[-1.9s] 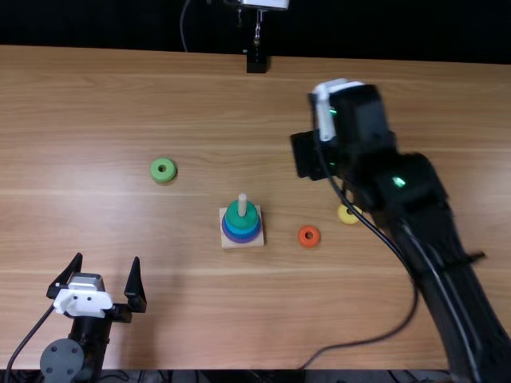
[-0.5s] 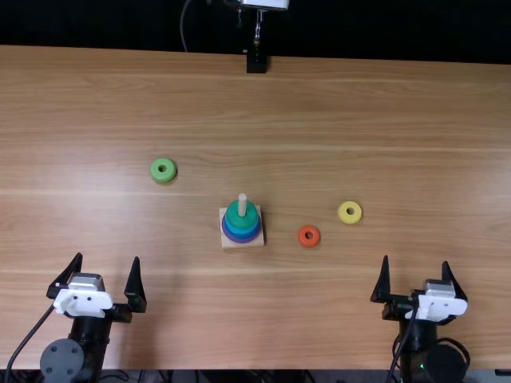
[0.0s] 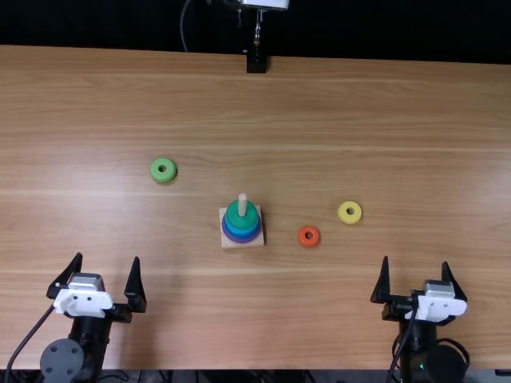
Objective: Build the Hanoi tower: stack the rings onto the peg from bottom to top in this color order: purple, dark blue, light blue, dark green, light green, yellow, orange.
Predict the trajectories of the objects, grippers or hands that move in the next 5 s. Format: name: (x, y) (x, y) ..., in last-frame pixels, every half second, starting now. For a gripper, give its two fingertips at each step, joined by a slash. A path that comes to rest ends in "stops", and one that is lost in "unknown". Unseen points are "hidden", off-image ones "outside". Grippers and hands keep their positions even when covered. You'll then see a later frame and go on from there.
robot's left gripper: (84, 253)/(138, 258) (84, 253)/(138, 258) (84, 253)/(138, 258) (84, 254)/(138, 258) (84, 253)/(138, 258) (79, 246)/(135, 250) (55, 204)/(116, 205) (61, 152)/(121, 152) (100, 144)/(151, 151) (130, 143)/(176, 155) (140, 154)/(183, 166)

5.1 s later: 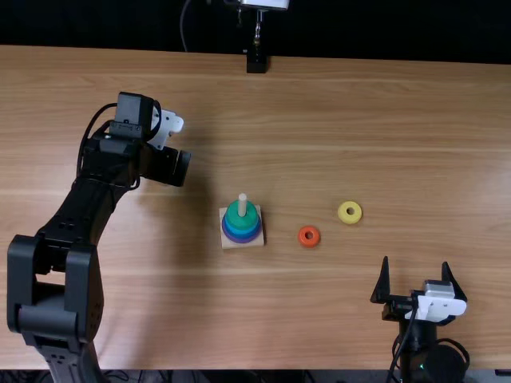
robot's left gripper: (140, 156)/(183, 167) (142, 166)/(184, 176) (143, 162)/(185, 173) (144, 163)/(183, 173) (151, 165)/(174, 171) (145, 160)/(169, 167) (157, 157)/(184, 166) (188, 167)/(217, 175) (212, 178)/(242, 186) (219, 182)/(249, 190) (226, 184)/(255, 193)

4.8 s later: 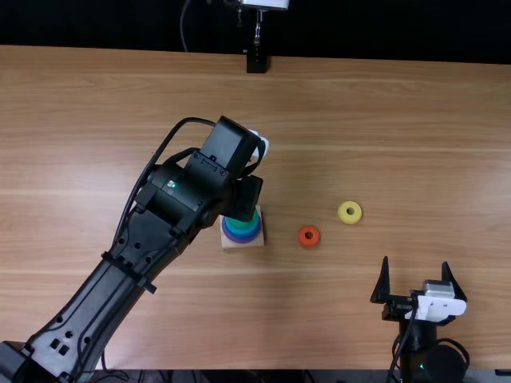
robot's left gripper: (223, 184)/(253, 193) (227, 186)/(256, 194) (230, 189)/(259, 197) (230, 191)/(260, 198) (207, 200)/(250, 209) (189, 155)/(242, 161) (81, 166)/(138, 157) (81, 239)/(136, 240) (81, 256)/(134, 258) stops

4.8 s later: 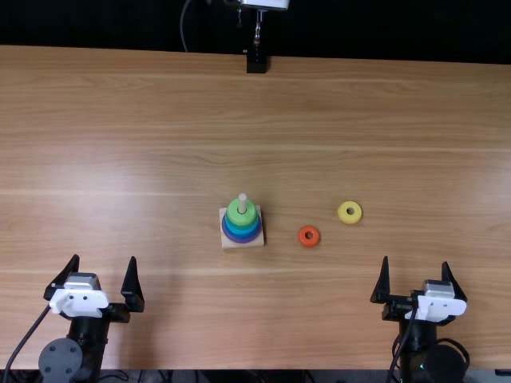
robot's right gripper: (387, 256)/(443, 260) (387, 256)/(443, 260) (387, 256)/(443, 260) (387, 256)/(443, 260) (417, 248)/(484, 255) (409, 205)/(479, 205) (357, 175)/(416, 165) (324, 191)/(373, 181) (332, 182)/(377, 178) (328, 203)/(371, 200) (325, 207)/(368, 205)

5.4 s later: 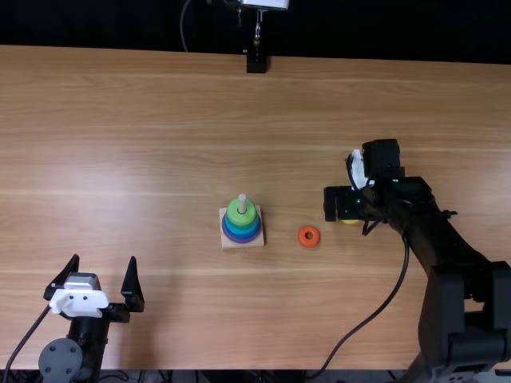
yellow ring: (350, 212) (350, 212) (350, 211) (349, 205) (346, 210) (328, 199) hidden hidden hidden hidden hidden
robot's right gripper: (324, 203)/(366, 201) (325, 204)/(366, 201) (330, 204)/(360, 202) (334, 196)/(356, 194) (335, 206)/(358, 204) (300, 190)/(323, 182) (265, 183)/(288, 171) (238, 187)/(261, 173) (230, 187)/(254, 174) stops

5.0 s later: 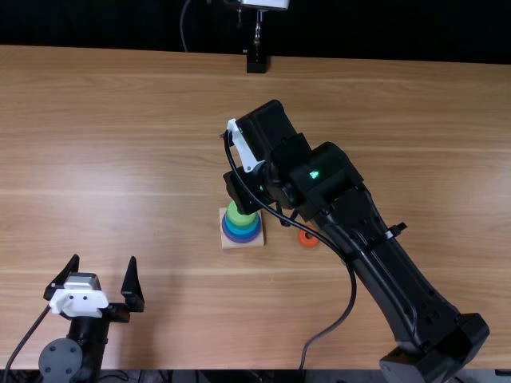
robot's right gripper: (227, 189)/(251, 175) (225, 189)/(249, 176) (224, 190)/(248, 177) (224, 195)/(248, 182) (223, 193)/(246, 181) (217, 198)/(251, 180) (204, 188)/(245, 166) (258, 151)/(305, 139) (283, 211)/(327, 198) (286, 224)/(330, 210) (287, 227)/(330, 213)

